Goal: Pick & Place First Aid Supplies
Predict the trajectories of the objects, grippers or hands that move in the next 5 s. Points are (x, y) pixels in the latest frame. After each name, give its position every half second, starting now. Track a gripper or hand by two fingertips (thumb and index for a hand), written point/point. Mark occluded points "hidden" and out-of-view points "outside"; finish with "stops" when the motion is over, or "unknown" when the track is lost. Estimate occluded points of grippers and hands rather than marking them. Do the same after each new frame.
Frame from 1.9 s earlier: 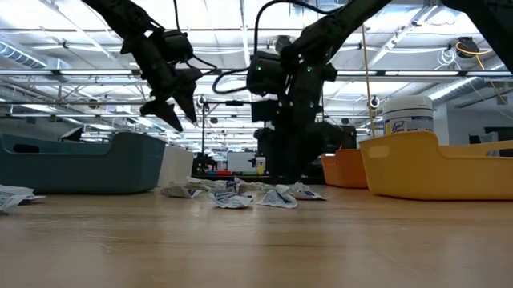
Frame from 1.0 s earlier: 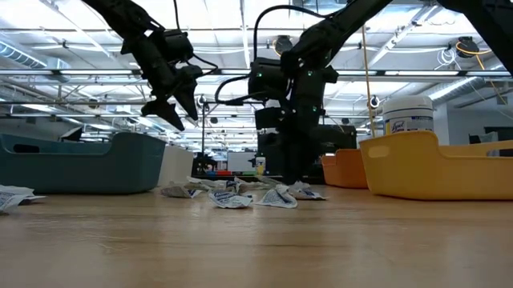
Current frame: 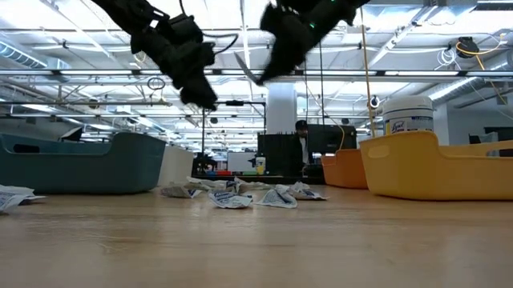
small white first aid packet: (247, 70) (247, 59) (248, 48) (220, 85) (193, 122) (156, 136) hidden hidden hidden hidden hidden
robot's left gripper: (219, 108)/(219, 99) (260, 47)/(255, 35) (259, 45)/(258, 39) (254, 62)/(254, 62) (201, 122)/(201, 122) (160, 138)/(160, 138) (153, 138)/(164, 137) (153, 139)/(173, 136) (159, 139)/(180, 133) (165, 138)/(185, 131) (169, 137)/(188, 129)
robot's right gripper: (260, 84)/(260, 84) (255, 59)/(255, 59) (256, 55)/(256, 55) (261, 58)/(262, 60) (272, 63)/(273, 64) (262, 8)/(261, 13) (316, 24)/(318, 30) (367, 69)/(370, 73) (393, 72)/(397, 77) (394, 83)/(397, 88) (389, 95)/(392, 99)

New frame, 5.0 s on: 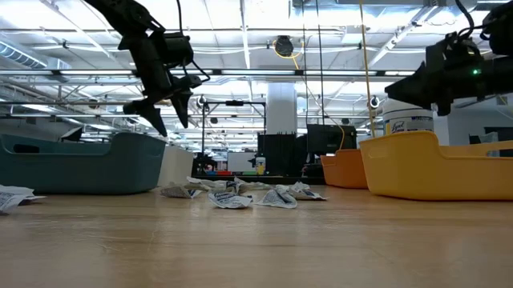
human hand: outside outside outside outside outside outside outside outside outside (214, 33)/(159, 69) (152, 40)/(88, 76)
robot's left gripper: (169, 137)/(188, 129) (188, 125)/(202, 117) (221, 114)/(230, 110) (235, 134)/(246, 131) (241, 164)/(253, 163) (245, 179)/(257, 179) (250, 179)/(255, 179) (249, 172)/(251, 172) (253, 171)/(246, 172) (256, 178)/(242, 182) (248, 185)/(240, 186)

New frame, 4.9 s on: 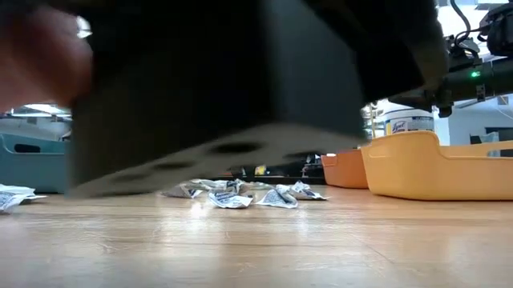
small white first aid packet: (245, 182) (242, 179) (239, 157) (207, 129) (173, 126) hidden hidden hidden hidden hidden hidden
robot's left gripper: (250, 184)/(240, 186) (241, 186)/(240, 186) (243, 162)/(243, 162) (210, 133)/(210, 133) (176, 136)/(176, 136) (163, 159)/(163, 159) (156, 156)/(172, 157) (176, 138)/(185, 137) (203, 136)/(217, 135) (229, 135)/(244, 132) (244, 165)/(259, 164)

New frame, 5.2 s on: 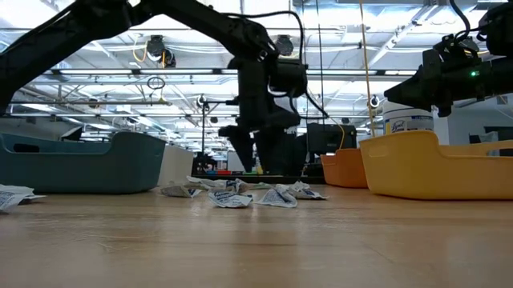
small white first aid packet: (257, 186) (258, 186) (259, 185) (249, 159) (231, 134) (194, 133) (163, 138) hidden hidden hidden hidden
robot's left gripper: (248, 172)/(263, 171) (247, 185)/(261, 184) (248, 191)/(248, 191) (243, 155)/(243, 155) (227, 134)/(227, 134) (185, 136)/(185, 136) (156, 151)/(156, 151) (159, 166)/(161, 166) (159, 152)/(175, 150) (172, 136)/(161, 134) (209, 135)/(197, 133)

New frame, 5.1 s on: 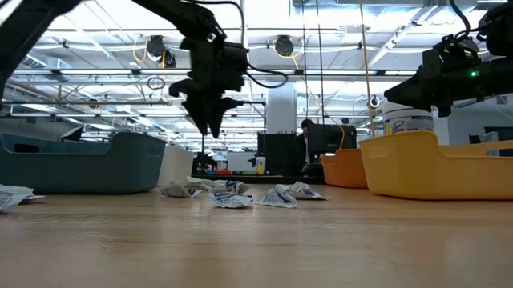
small white first aid packet: (219, 185) (219, 185) (219, 185) (219, 185) (220, 163) (214, 140) (187, 132) (163, 134) hidden hidden hidden
robot's left gripper: (215, 138)/(203, 135) (223, 153)/(208, 149) (222, 186)/(206, 183) (218, 184)/(214, 184) (219, 167)/(219, 167) (214, 137)/(214, 137) (187, 132)/(187, 132) (154, 142)/(154, 142) (151, 167)/(152, 166) (153, 160)/(169, 157) (158, 141)/(167, 138)

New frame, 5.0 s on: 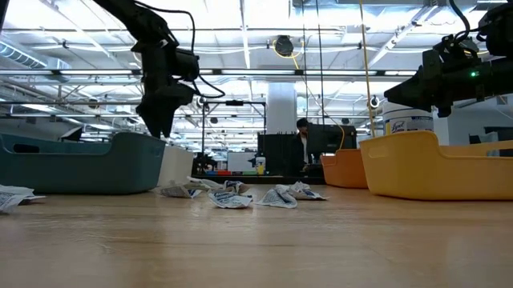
small white first aid packet: (205, 183) (205, 183) (205, 183) (205, 183) (205, 183) (207, 183) (209, 159) (211, 135) hidden hidden hidden
robot's left gripper: (158, 141)/(167, 138) (187, 127)/(199, 122) (203, 133)/(216, 128) (214, 159)/(227, 156) (211, 188)/(223, 190) (222, 189)/(230, 190) (226, 189)/(227, 189) (226, 140)/(226, 140) (208, 119)/(208, 119) (167, 128)/(167, 128) (166, 158)/(166, 158)

